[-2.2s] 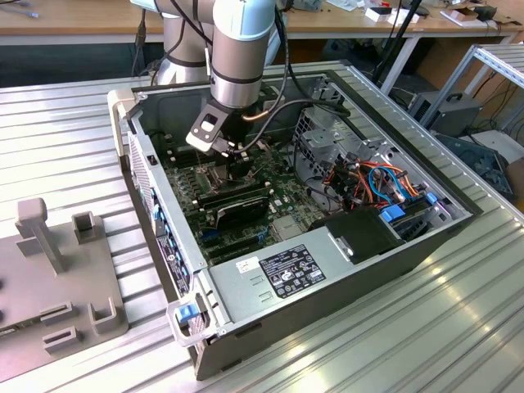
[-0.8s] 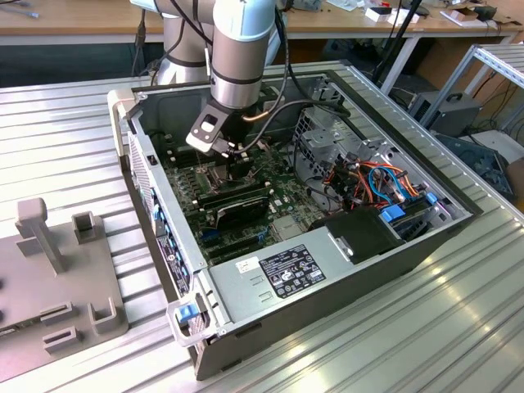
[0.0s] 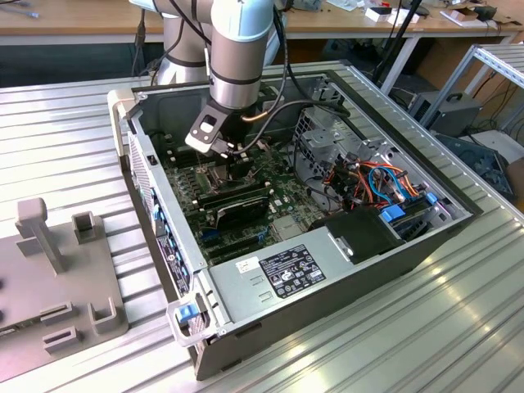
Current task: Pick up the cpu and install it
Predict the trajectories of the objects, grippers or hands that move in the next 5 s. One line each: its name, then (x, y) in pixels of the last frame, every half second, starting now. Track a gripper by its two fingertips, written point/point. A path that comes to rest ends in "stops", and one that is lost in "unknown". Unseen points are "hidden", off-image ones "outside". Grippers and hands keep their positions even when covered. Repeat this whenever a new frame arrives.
gripper: (231, 182)/(222, 166) (231, 182)/(221, 166) (231, 182)/(221, 166) (231, 182)/(221, 166) (231, 183)/(221, 165) (232, 182)/(221, 164) (232, 181)/(221, 163) (232, 179)/(221, 161) (233, 175)/(222, 157) stops

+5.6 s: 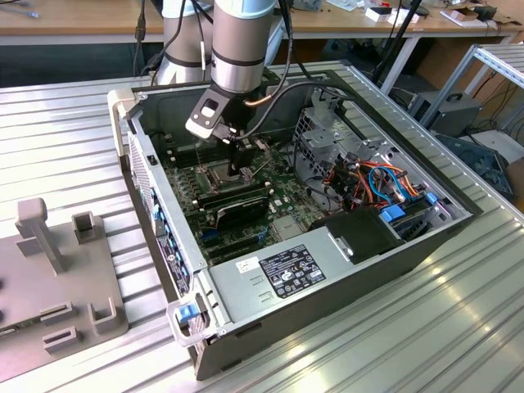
gripper: (233, 173)/(222, 154) (233, 172)/(223, 156) (230, 168)/(226, 161) (228, 164)/(228, 164) (228, 166)/(227, 165) (227, 169)/(227, 169) stops

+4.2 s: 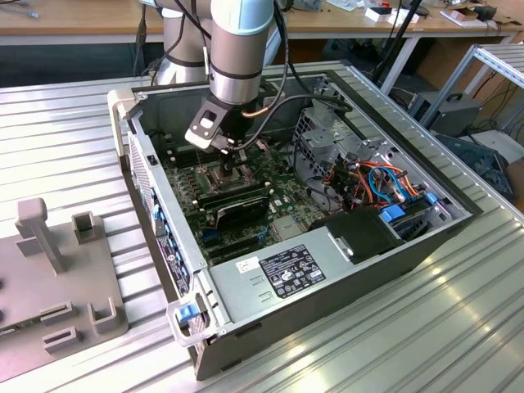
gripper: (226, 173)/(226, 173) (226, 173)/(226, 173) (226, 173)/(226, 173) (227, 170)/(227, 170) (228, 164)/(228, 164) (229, 158)/(229, 157) stops

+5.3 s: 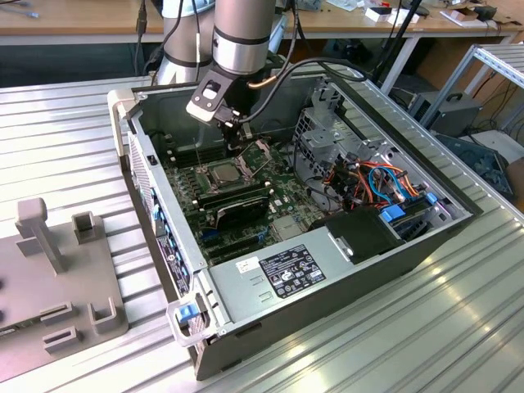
gripper: (230, 154)/(230, 153) (230, 150)/(230, 150) (230, 150)/(230, 150) (231, 150)/(230, 150) (231, 147)/(231, 146) stops

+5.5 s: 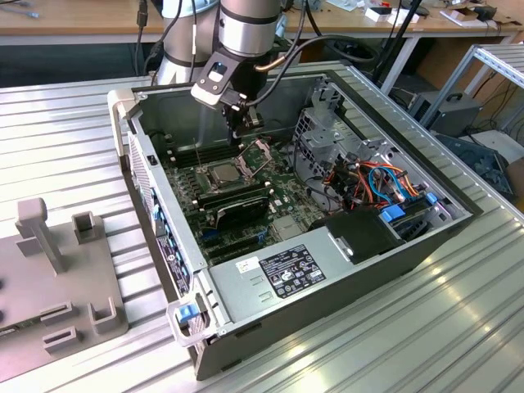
gripper: (234, 143)/(234, 143) (235, 143)/(235, 143) (239, 142)/(239, 142) (241, 142)/(241, 141) (242, 142)/(241, 141) (242, 141)/(242, 141) (242, 141)/(242, 141) (242, 141)/(242, 141) (246, 141)/(246, 140) (251, 140)/(251, 139) (254, 139)/(254, 139)

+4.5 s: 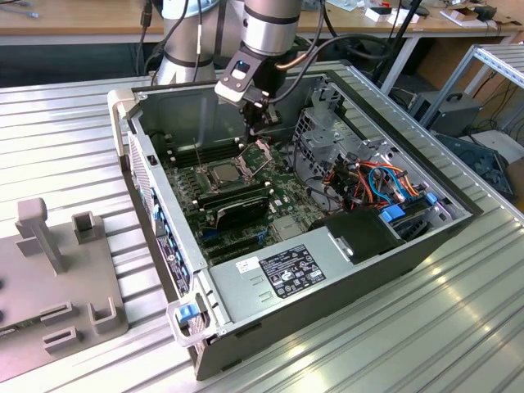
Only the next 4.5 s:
gripper: (251, 140)/(251, 139) (254, 139)/(254, 139) (254, 139)/(254, 139) (254, 139)/(254, 139) (258, 139)/(258, 138) (262, 138)/(262, 138) (263, 138)/(263, 137) stops

